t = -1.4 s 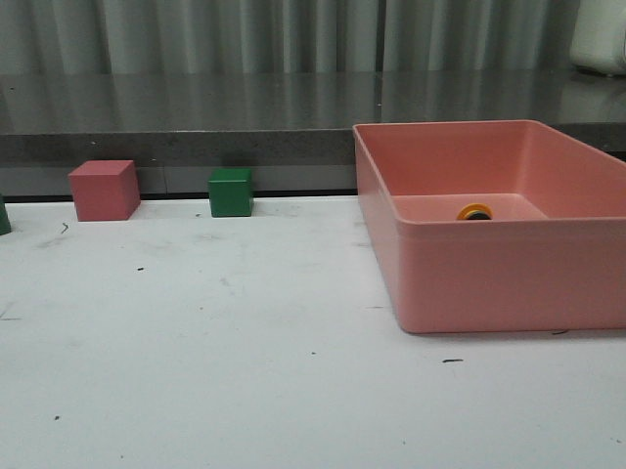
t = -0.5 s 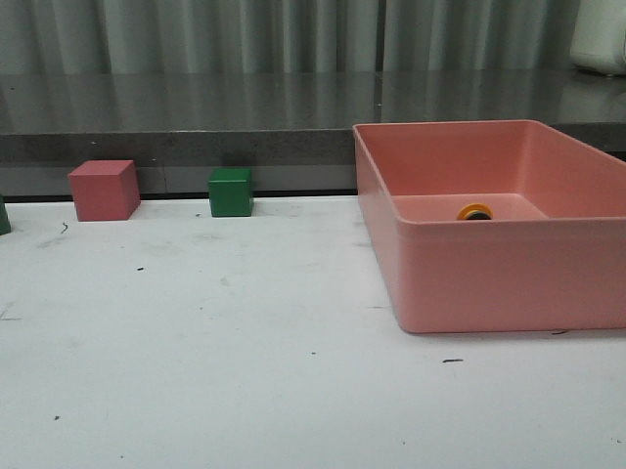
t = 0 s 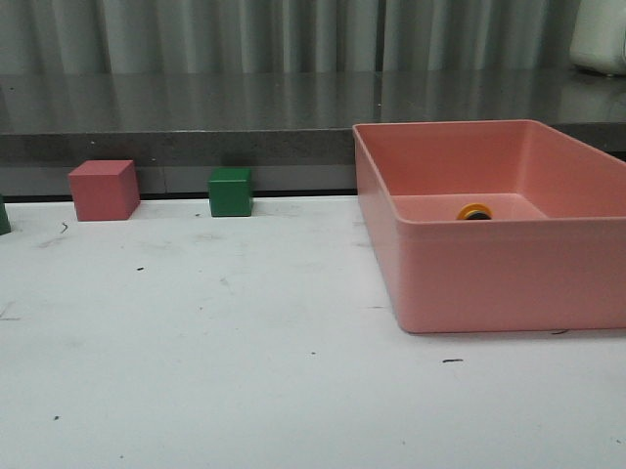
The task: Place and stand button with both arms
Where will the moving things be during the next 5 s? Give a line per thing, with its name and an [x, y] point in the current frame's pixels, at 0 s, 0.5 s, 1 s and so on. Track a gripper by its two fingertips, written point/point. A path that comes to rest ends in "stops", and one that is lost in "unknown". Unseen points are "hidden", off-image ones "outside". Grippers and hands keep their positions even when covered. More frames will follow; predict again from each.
yellow-capped push button: [482, 233] [482, 233] [482, 233] [482, 233] [482, 233] [482, 233] [482, 233] [486, 234] [497, 156] [342, 156] [151, 178]
robot's right gripper: outside outside outside outside outside [474, 126]/[545, 135] [451, 215]/[514, 223] [463, 239]/[499, 243] [468, 187]/[504, 192] outside/[407, 8] [12, 133]/[77, 142]

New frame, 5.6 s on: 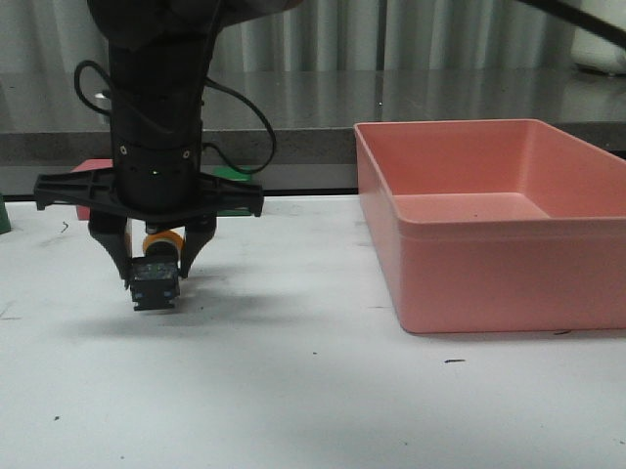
robot's left gripper: outside outside outside outside outside outside outside outside outside outside [103, 143]/[186, 141]
robot's right gripper: [129, 273]/[176, 273] [125, 271]/[171, 276] [107, 247]/[168, 257] [73, 60]/[100, 69] outside outside outside stops

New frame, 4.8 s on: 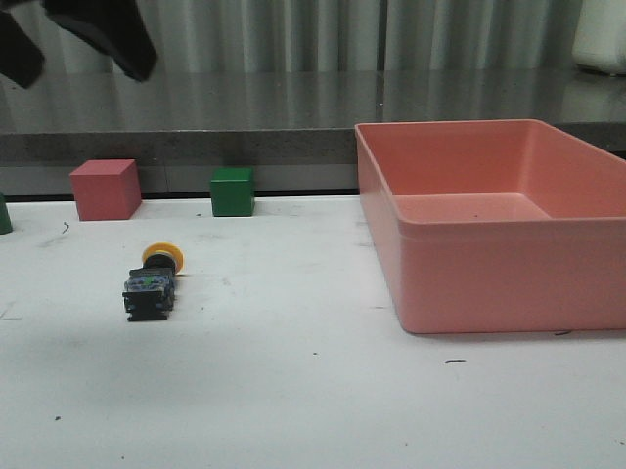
yellow-capped push button: [153, 281] [153, 281] [153, 281] [151, 281] [158, 261] [163, 181] [148, 188] [142, 215] [136, 242] [133, 258] [140, 256]
robot's left gripper: [54, 84]/[143, 80] [103, 228]/[187, 227] [122, 284]/[199, 282] [126, 292]/[184, 291] [143, 287]/[175, 286] [168, 166]/[197, 164] [156, 187]/[183, 187] [141, 239]/[167, 240] [146, 248]/[171, 249] [136, 265]/[168, 268] [123, 277]/[177, 282]

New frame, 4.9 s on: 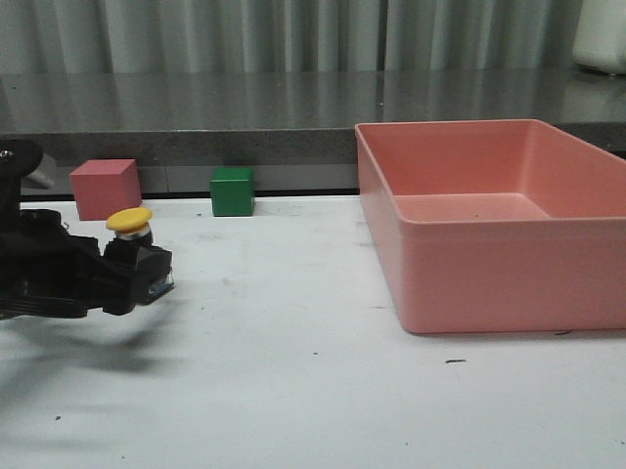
robot's left gripper: [123, 277]/[177, 282] [130, 213]/[184, 218] [84, 102]/[146, 100] outside outside stops

